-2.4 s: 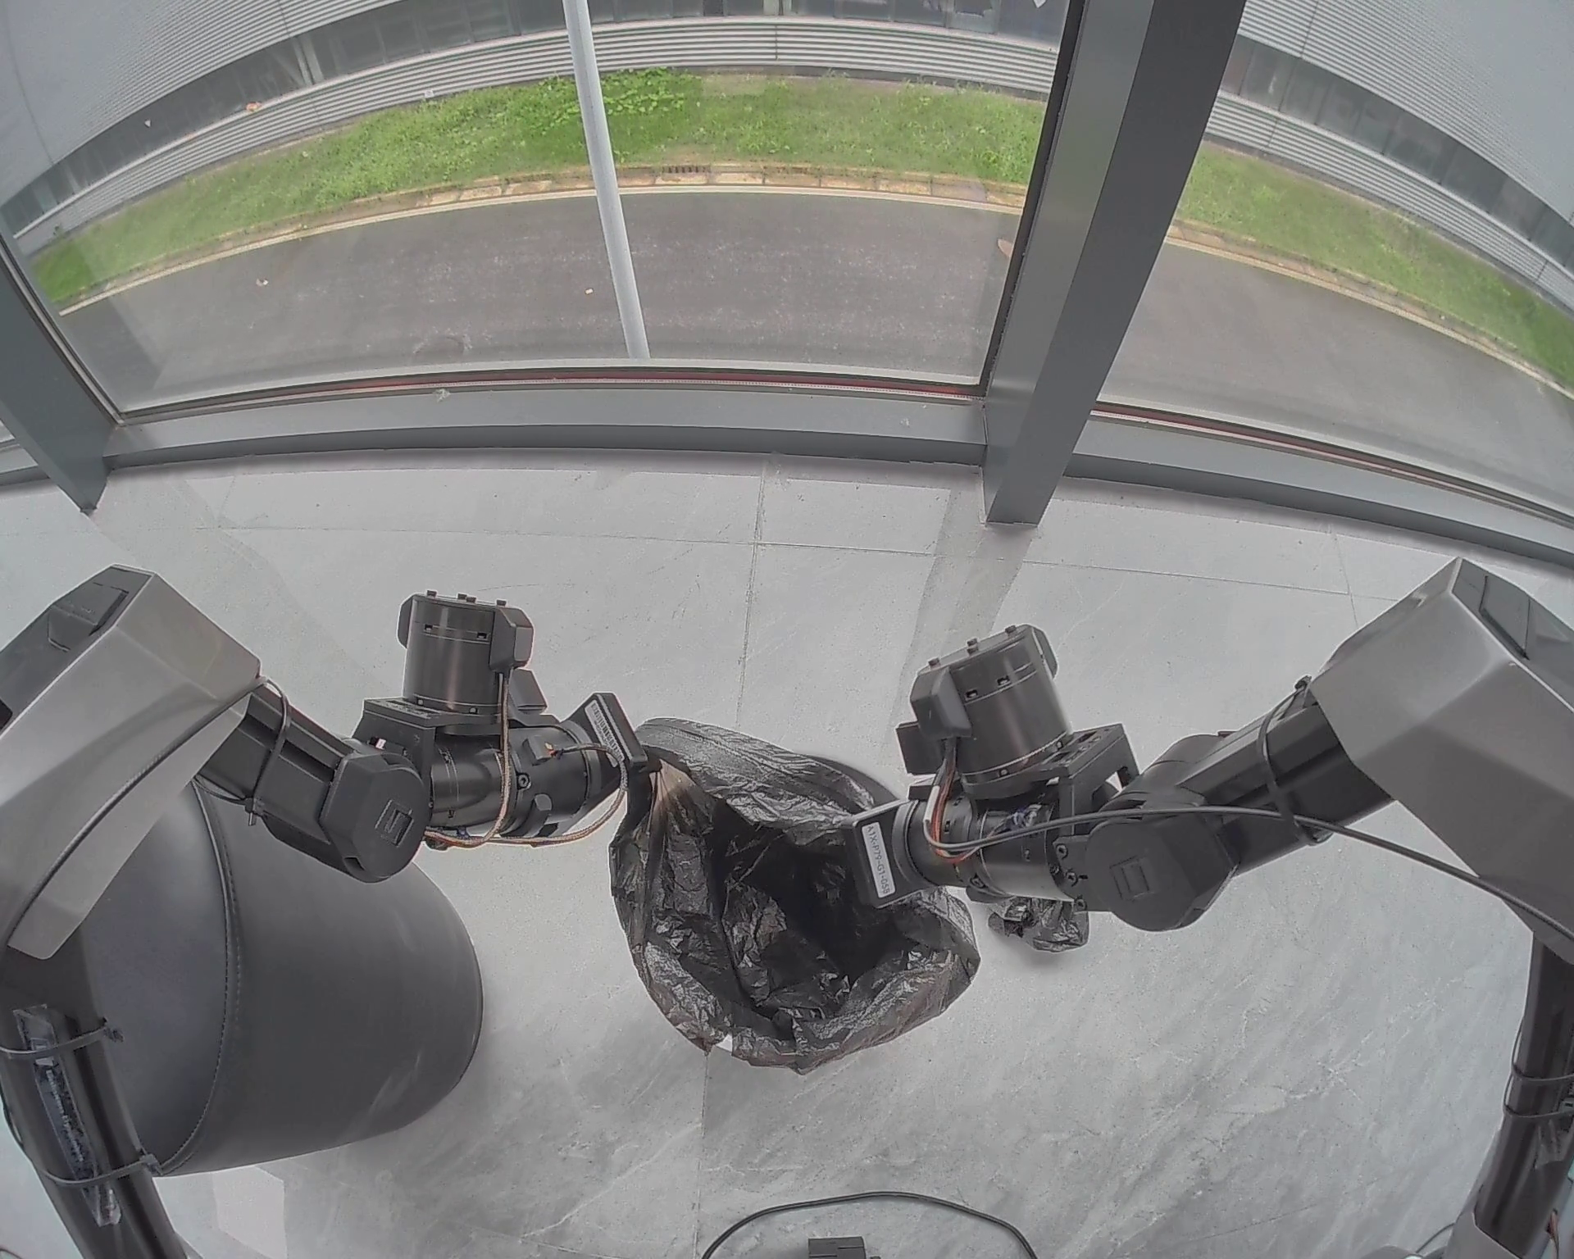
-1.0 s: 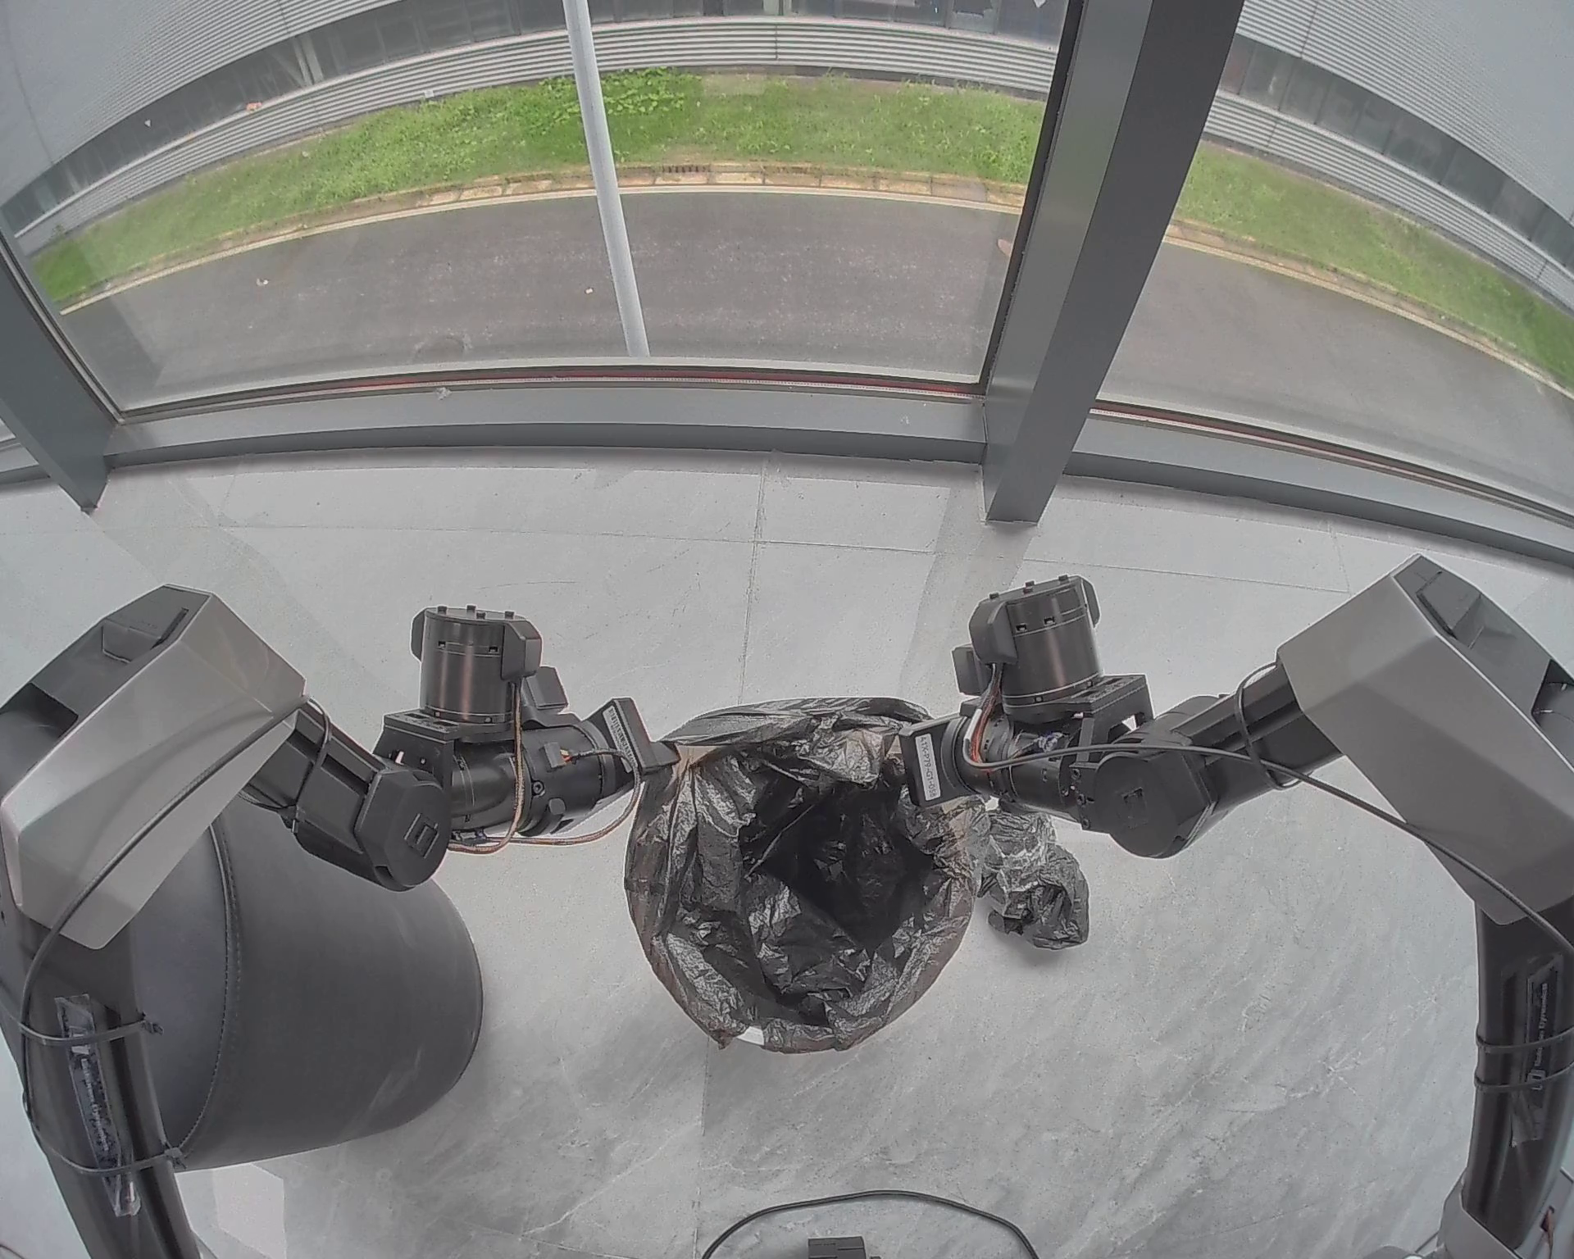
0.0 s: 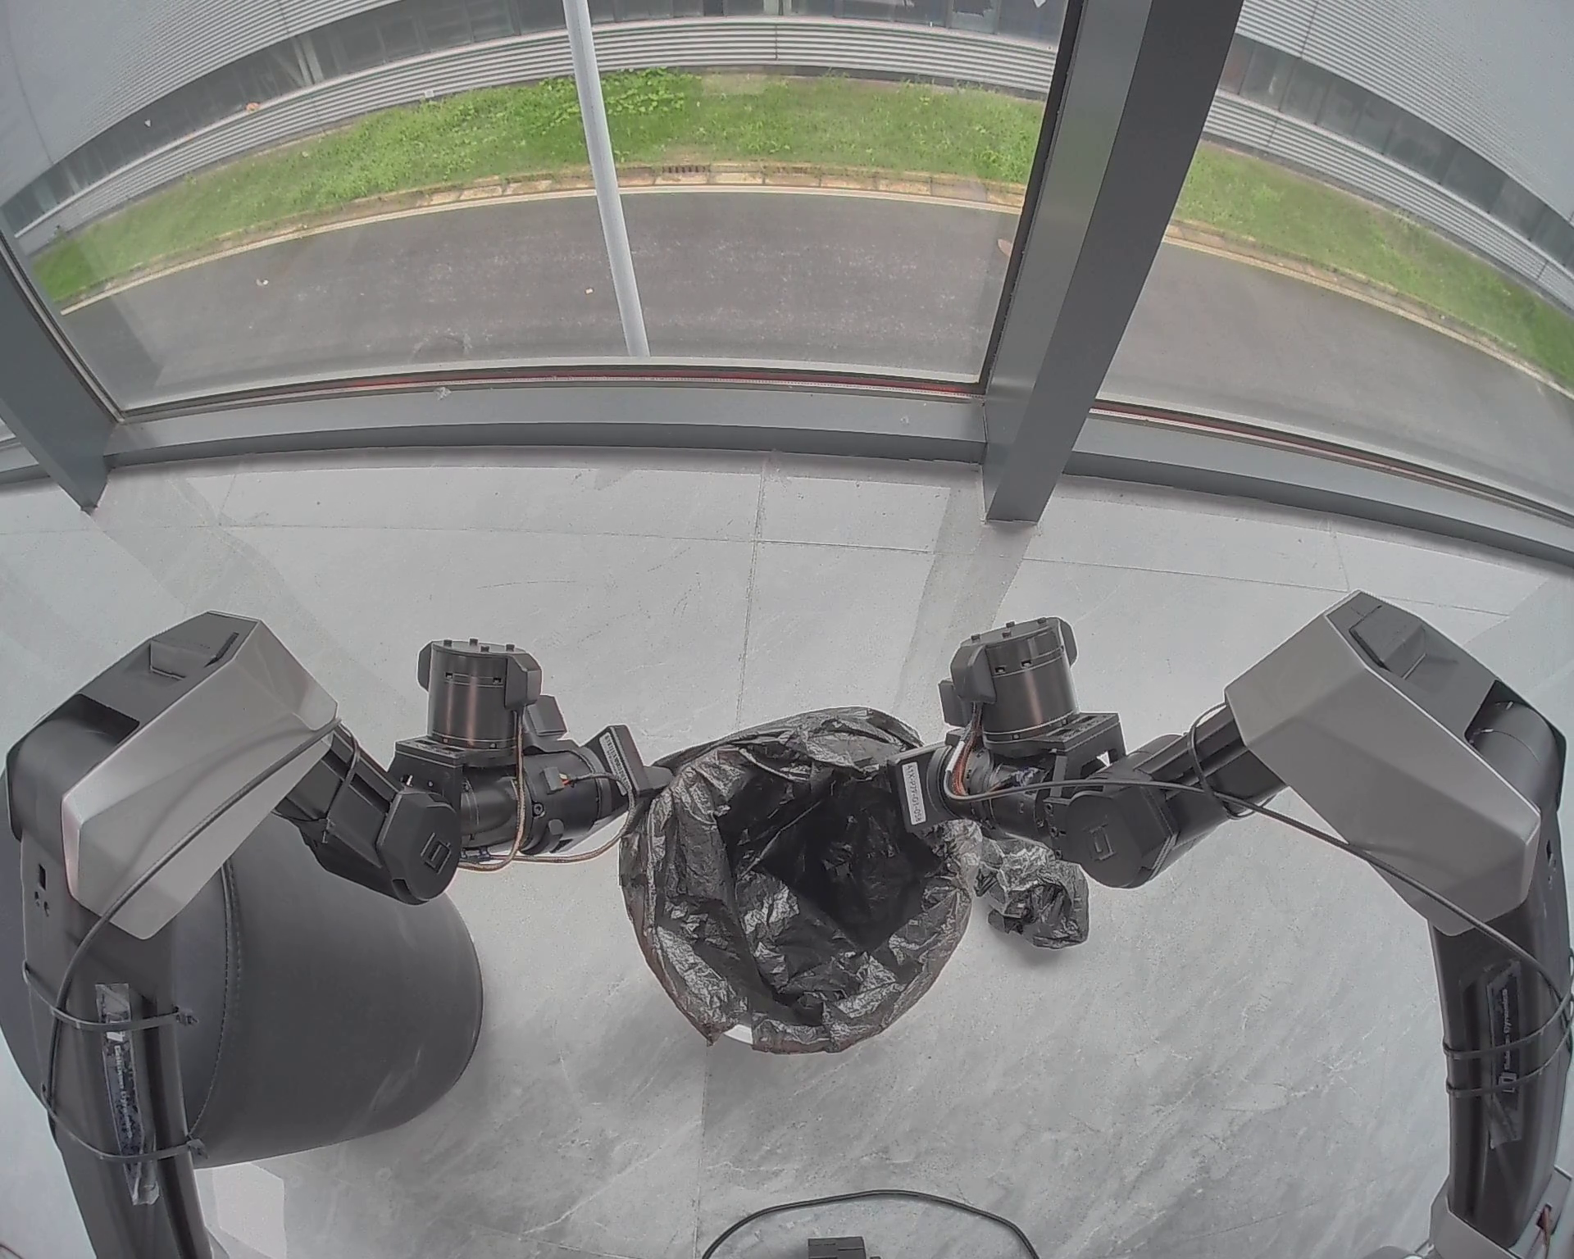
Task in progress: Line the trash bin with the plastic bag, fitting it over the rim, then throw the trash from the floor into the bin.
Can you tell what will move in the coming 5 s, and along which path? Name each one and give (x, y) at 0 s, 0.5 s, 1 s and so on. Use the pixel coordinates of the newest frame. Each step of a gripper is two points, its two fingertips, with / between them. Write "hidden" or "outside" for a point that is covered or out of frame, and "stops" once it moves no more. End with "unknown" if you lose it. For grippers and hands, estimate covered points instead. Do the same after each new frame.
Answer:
black plastic bin liner: (799, 880) (806, 903) (805, 920) stops
round trash bin: (797, 885) (805, 913) (805, 932) stops
robot's left gripper: (670, 778)/(673, 776) (685, 815)/(690, 812) (641, 831)/(725, 782) (640, 818)/(727, 761) (618, 861)/(706, 794) (607, 852)/(697, 791) (587, 845)/(667, 780) (585, 854)/(664, 790) stops
robot's right gripper: (916, 759)/(922, 757) (910, 751)/(925, 747) (866, 748)/(976, 723) (907, 791)/(1020, 763) (986, 783)/(1090, 769) (986, 754)/(1074, 726) (983, 794)/(1067, 765) (978, 812)/(1060, 782) (970, 824)/(1051, 793) (967, 829)/(1048, 798) (972, 873)/(1052, 843)

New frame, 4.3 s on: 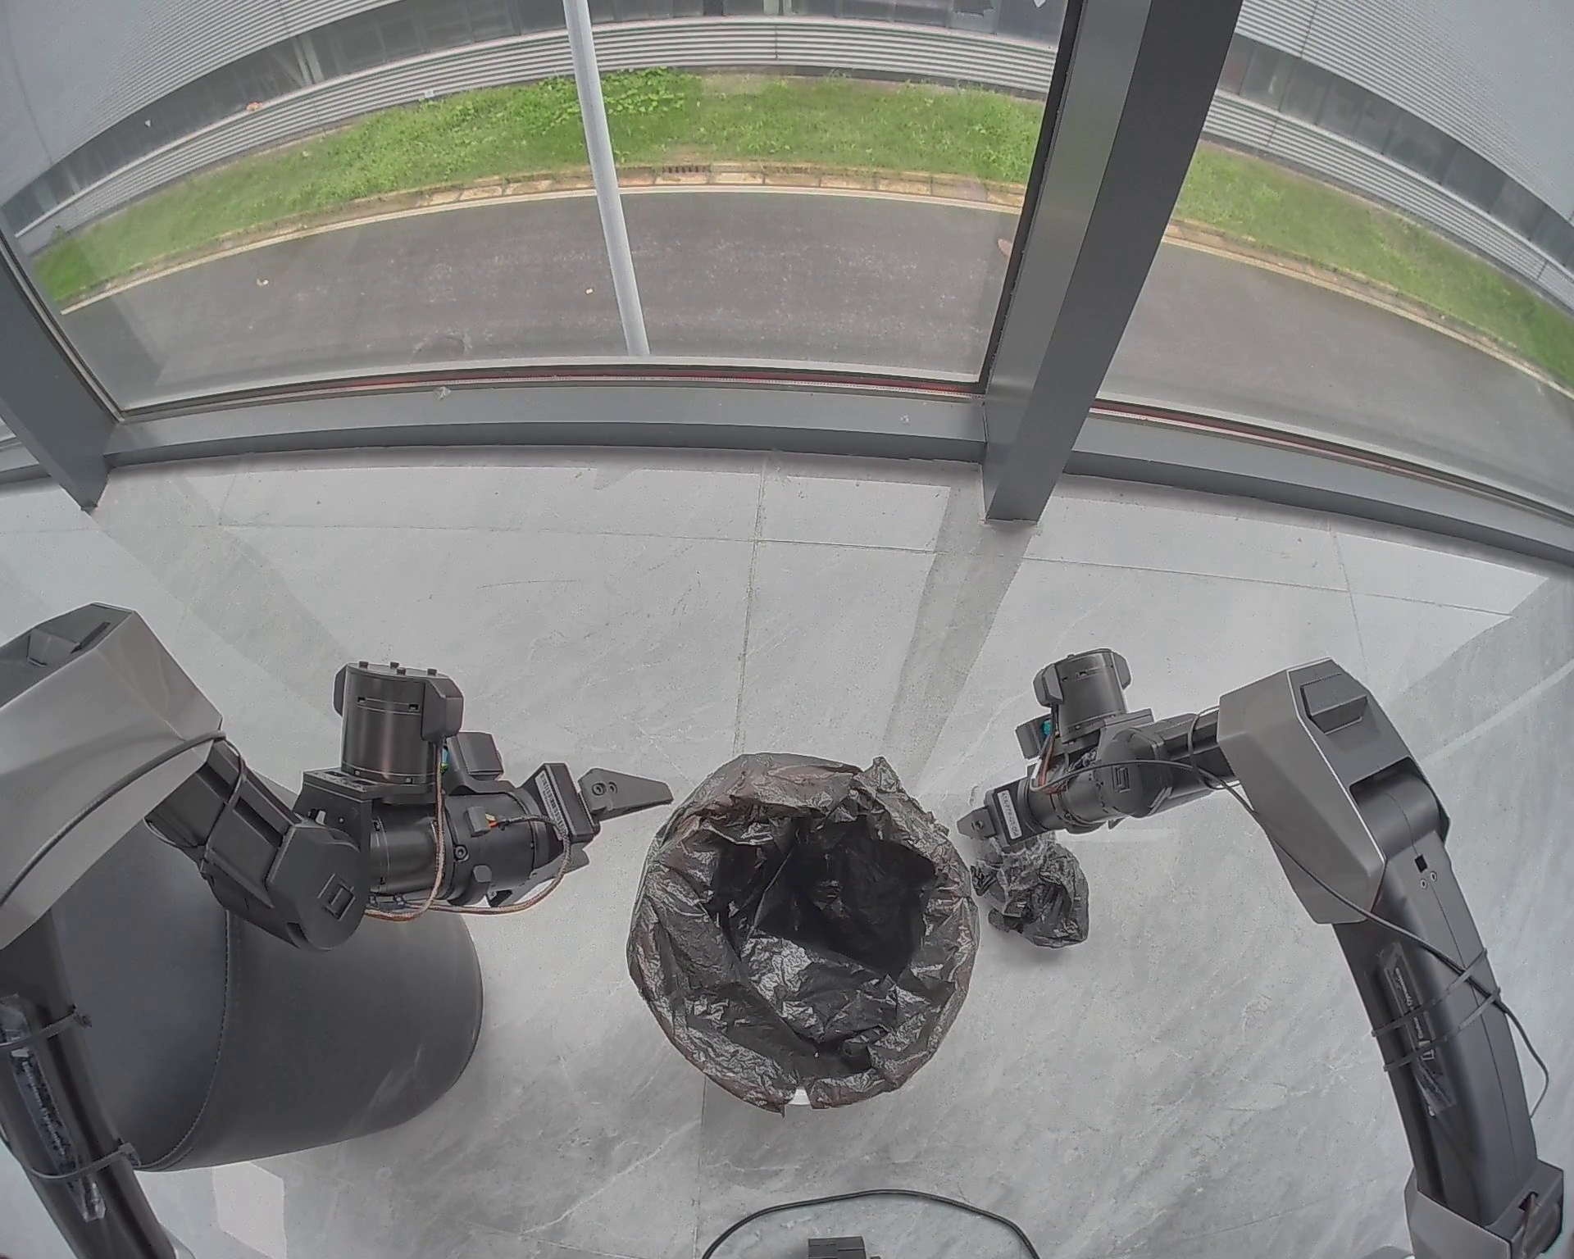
crumpled black plastic trash: (1028, 873) (1035, 852) (1041, 830) (1048, 809) (936, 848) (824, 887) (792, 902) (784, 929) (784, 961) stops
robot's left gripper: (591, 856)/(669, 794) (593, 861)/(670, 800) (592, 862)/(670, 801) (591, 861)/(669, 800) (590, 850)/(668, 788) (591, 848)/(672, 788) (595, 857)/(678, 800) (596, 858)/(679, 801) (595, 856)/(678, 799) (585, 833)/(683, 779) (511, 842)/(626, 812)
robot's right gripper: (965, 825)/(1046, 794) (972, 869)/(1052, 839) (998, 871)/(1032, 859) (1020, 817)/(1028, 815) (1014, 628)/(1024, 628) (826, 891)/(839, 890) (762, 974)/(773, 973) (707, 950)/(828, 938) (714, 873)/(840, 869) (861, 776)/(990, 783) (1112, 779)/(1225, 790)

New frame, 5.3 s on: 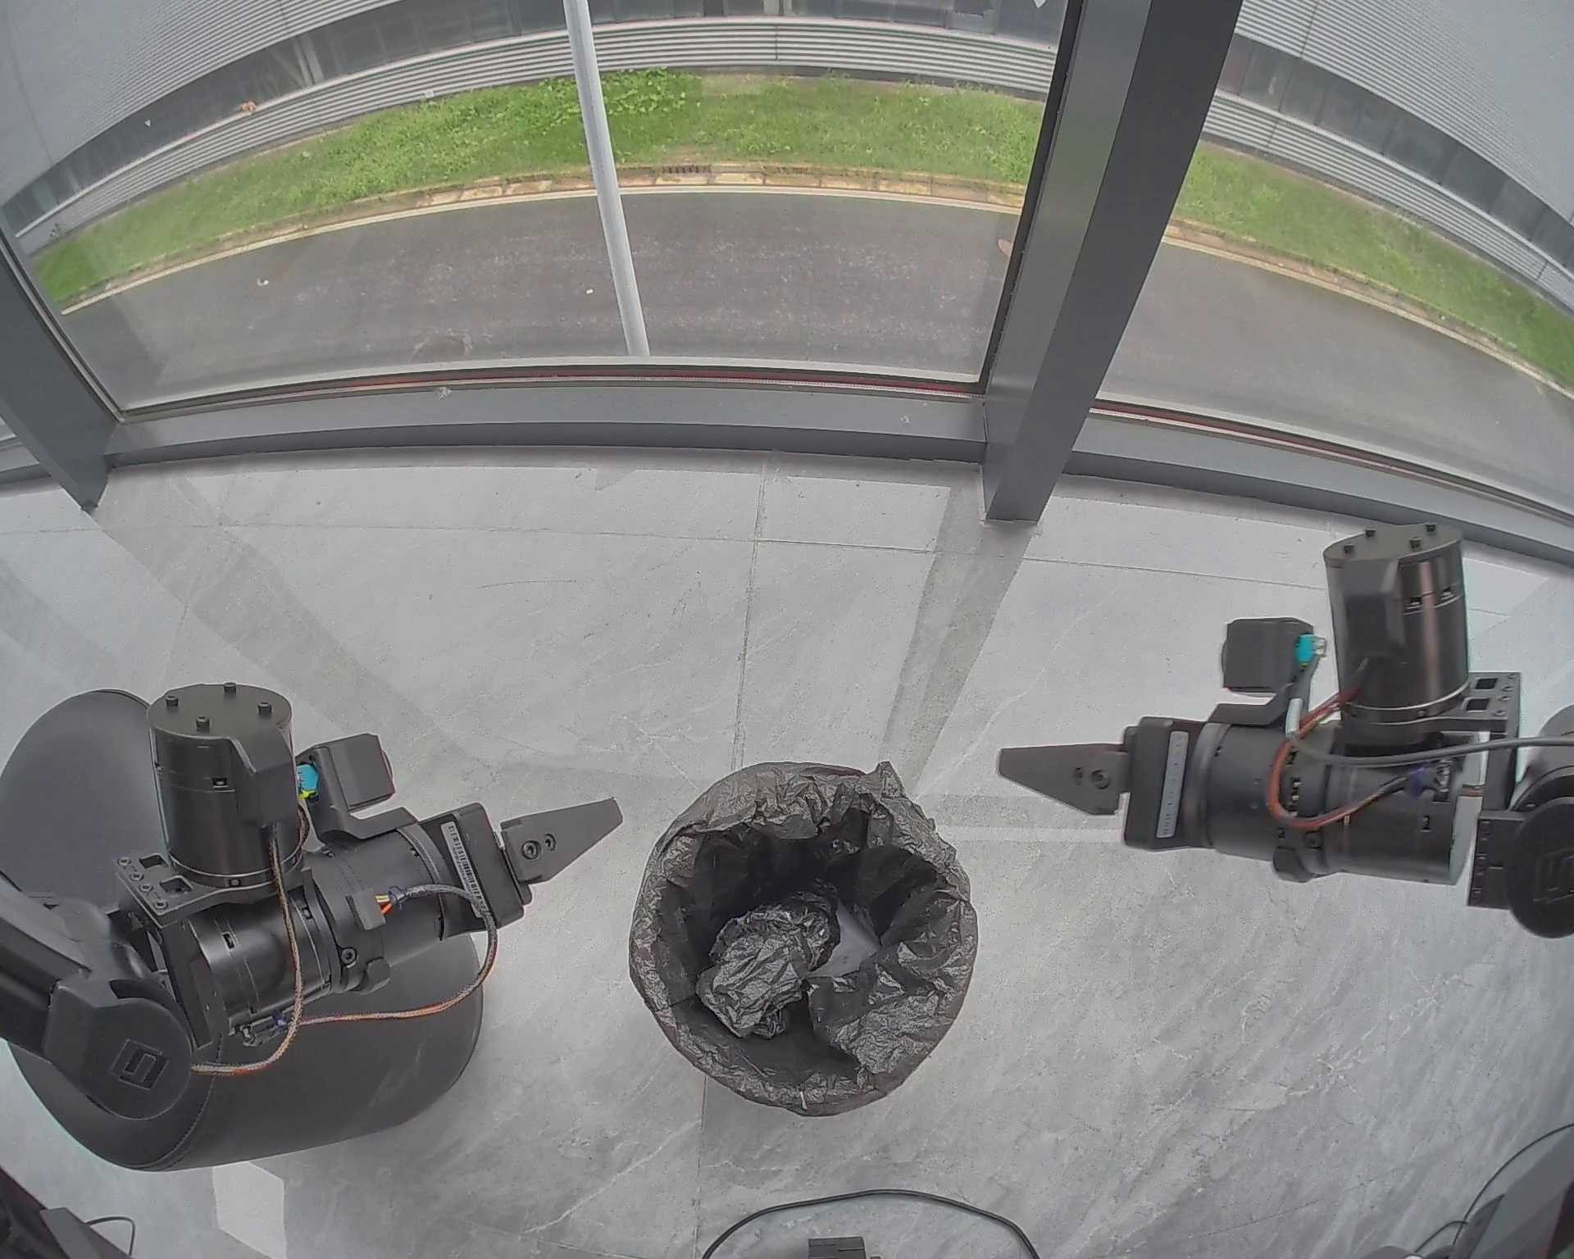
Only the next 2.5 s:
robot's left gripper: (504, 843)/(616, 812) (531, 828)/(636, 788) (544, 859)/(645, 821) (546, 863)/(646, 825) (544, 860)/(644, 821) (529, 834)/(628, 791)
robot's right gripper: (1007, 762)/(1125, 768) (769, 863)/(891, 853) (733, 908)/(842, 897) (757, 917)/(861, 906) (738, 858)/(857, 845) (927, 742)/(1072, 732)

